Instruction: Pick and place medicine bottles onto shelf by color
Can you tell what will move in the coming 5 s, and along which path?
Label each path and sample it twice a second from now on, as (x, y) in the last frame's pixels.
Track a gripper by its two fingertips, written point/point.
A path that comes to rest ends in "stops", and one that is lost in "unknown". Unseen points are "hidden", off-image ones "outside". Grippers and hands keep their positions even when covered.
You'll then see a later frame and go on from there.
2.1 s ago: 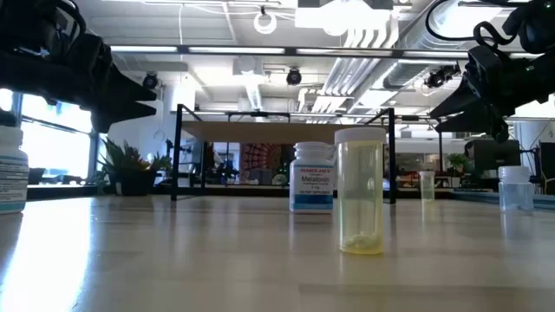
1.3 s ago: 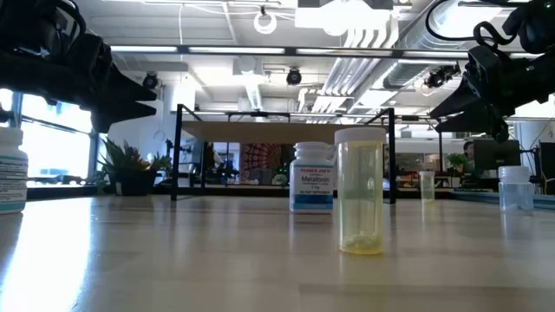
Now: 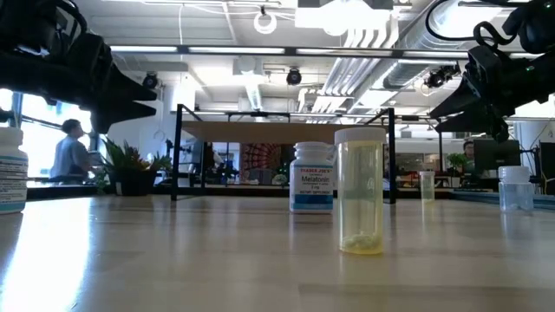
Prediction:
robot's left gripper: (158, 112)/(159, 99) (157, 116)/(160, 95) (157, 102)/(157, 77) (150, 26)/outside (149, 6)/outside (103, 26)/outside (65, 75)/outside (26, 122)/outside (20, 163)/outside (17, 180)/outside (3, 177)/outside

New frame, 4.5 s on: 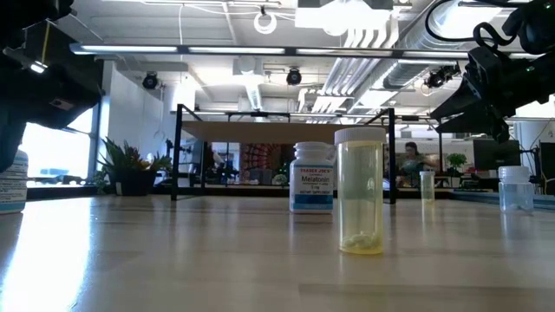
pink pill bottle: hidden hidden (55, 141) (230, 77) (259, 60) (249, 56) (234, 58) (234, 97) (235, 117) stops
robot's left gripper: (17, 180)/outside (3, 177)/outside (145, 117)/(134, 103) (249, 70)/(252, 61) (261, 54)/(266, 49) (248, 45)/(252, 43) (231, 49)/(235, 47) (235, 100)/(239, 98) (235, 115)/(240, 114) stops

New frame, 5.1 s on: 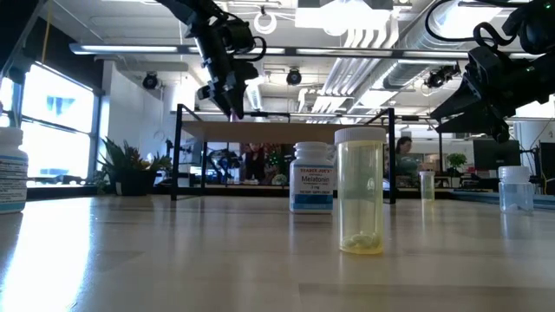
robot's left gripper: (233, 118)/(240, 116) (231, 110)/(240, 108) (233, 75)/(240, 70) (243, 57)/(251, 47) (264, 63)/(272, 47) (278, 38)/(284, 17) (280, 32)/(285, 8) (281, 23)/outside (280, 19)/outside stops
robot's right gripper: (431, 120)/(436, 132) (431, 120)/(436, 132) (431, 120)/(436, 132) (431, 120)/(436, 131) (431, 120)/(436, 131) (428, 114)/(434, 129) (423, 67)/(425, 85) (456, 74)/(465, 89) (483, 112)/(496, 122) (492, 121)/(507, 131) (492, 129)/(509, 134)

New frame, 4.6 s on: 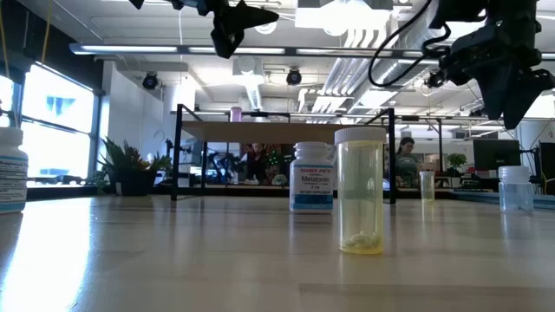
clear bottle with white cap: (516, 189) (516, 189) (516, 189) (516, 189) (475, 155) (424, 113) (374, 71) (362, 86) (361, 106) (363, 110) (363, 111)
robot's left gripper: (280, 19)/outside (280, 19)/outside (280, 19)/outside (280, 19)/outside (280, 19)/outside (270, 21)/outside (258, 36)/(260, 18) (254, 44)/(257, 27) (253, 47)/(256, 30) (252, 49)/(255, 33) (222, 69)/(225, 53)
robot's right gripper: (493, 122)/(508, 130) (496, 134)/(511, 138) (509, 148)/(513, 150) (508, 178)/(514, 176) (514, 177)/(518, 176) (469, 133)/(475, 137) (372, 50)/(379, 56) (364, 77)/(367, 80) (364, 101)/(366, 103) (361, 103)/(365, 105) (347, 84)/(352, 87)

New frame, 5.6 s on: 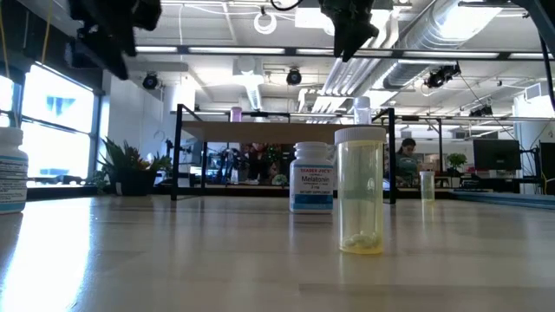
white bottle with teal-striped label: (5, 171) (5, 171) (5, 171) (5, 171) (5, 171) (5, 171) (4, 171) (12, 157) (114, 92) (166, 68) (203, 53)
robot's left gripper: (123, 82)/(131, 62) (39, 89)/(54, 78) (15, 103)/(36, 98) (5, 118)/(31, 118) outside/(34, 121) outside/(30, 141) outside/(21, 148) outside/(21, 135) (105, 76)/(124, 67) (162, 52)/(177, 44) (187, 38)/(201, 31)
robot's right gripper: (336, 59)/(344, 63) (332, 54)/(341, 59) (329, 50)/(337, 56) (326, 49)/(335, 56) (326, 49)/(334, 55) (326, 49)/(333, 55) (326, 49)/(333, 55) (326, 49)/(333, 55) (326, 49)/(334, 55) (326, 50)/(335, 56) (330, 54)/(339, 56)

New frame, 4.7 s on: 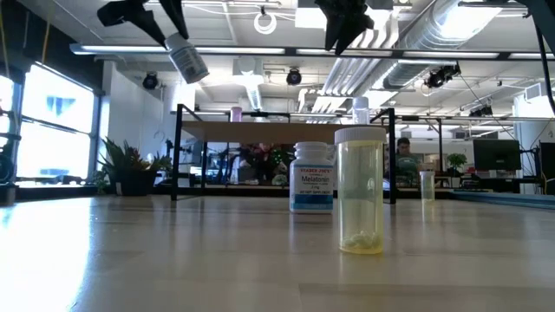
white bottle with teal-striped label: (186, 59) (213, 49) (217, 82) (216, 99) (214, 104) stops
robot's left gripper: (173, 46)/(188, 38) (200, 40)/(214, 33) (204, 71)/(219, 68) (204, 88)/(220, 87) (203, 90)/(220, 88) (204, 92)/(225, 89) (206, 92)/(227, 88) (206, 90)/(226, 86) (199, 59)/(214, 53) (191, 50)/(198, 39) (201, 43)/(198, 25)
robot's right gripper: (328, 52)/(337, 56) (332, 56)/(342, 57) (338, 61)/(347, 62) (339, 62)/(348, 63) (339, 62)/(348, 63) (339, 62)/(347, 63) (339, 62)/(347, 63) (339, 62)/(347, 63) (338, 57)/(347, 62) (329, 46)/(343, 54) (362, 54)/(383, 61)

